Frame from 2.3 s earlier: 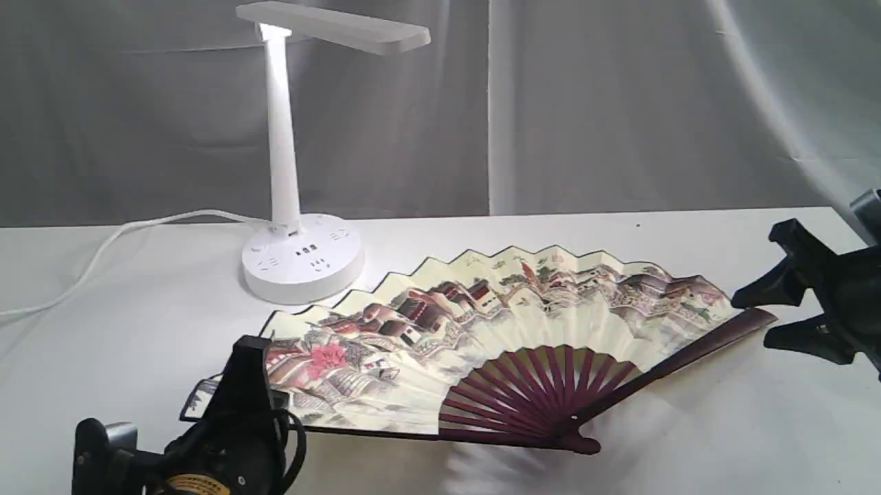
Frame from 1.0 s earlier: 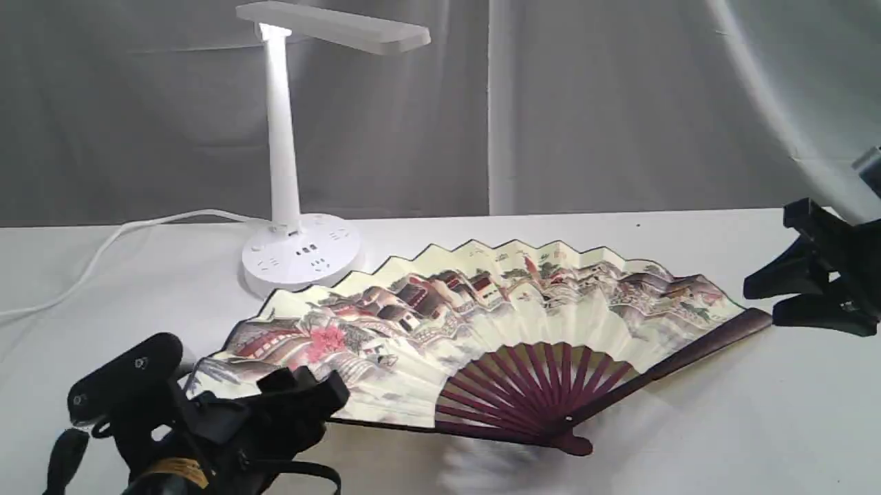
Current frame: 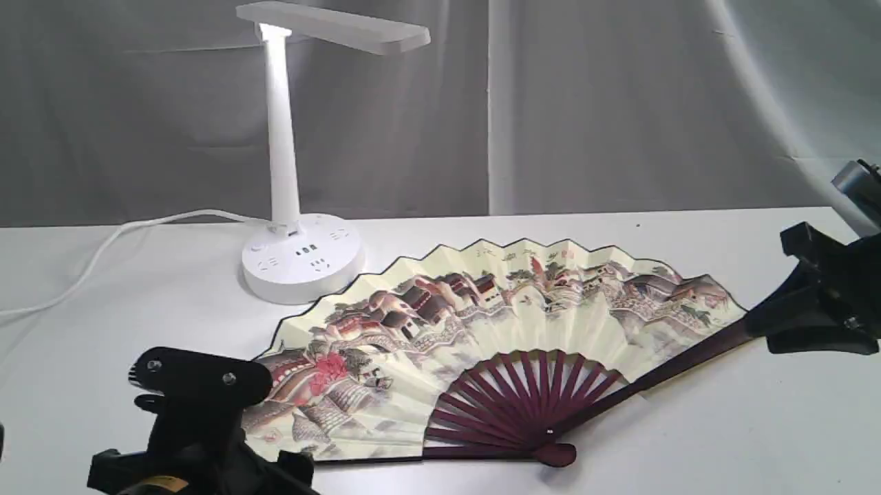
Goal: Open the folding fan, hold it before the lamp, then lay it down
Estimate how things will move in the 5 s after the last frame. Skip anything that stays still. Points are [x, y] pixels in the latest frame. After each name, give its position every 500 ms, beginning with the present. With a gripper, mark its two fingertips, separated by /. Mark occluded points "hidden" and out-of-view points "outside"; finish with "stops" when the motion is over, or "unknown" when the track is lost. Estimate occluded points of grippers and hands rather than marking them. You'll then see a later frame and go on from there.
robot's left gripper: [241, 456]/[316, 469] [224, 437]/[230, 438] [436, 462]/[437, 462] [643, 459]/[644, 460] outside [220, 374]/[221, 374] [105, 394]/[105, 394] [84, 405]/[84, 405] [35, 410]/[35, 410] outside outside
robot's right gripper: [740, 329]/[761, 346] [753, 349]/[753, 349] [777, 336]/[777, 336] [782, 341]/[782, 341] [799, 350]/[799, 350] [822, 337]/[822, 337] [805, 355]/[805, 355] [880, 380]/[880, 380] outside outside outside

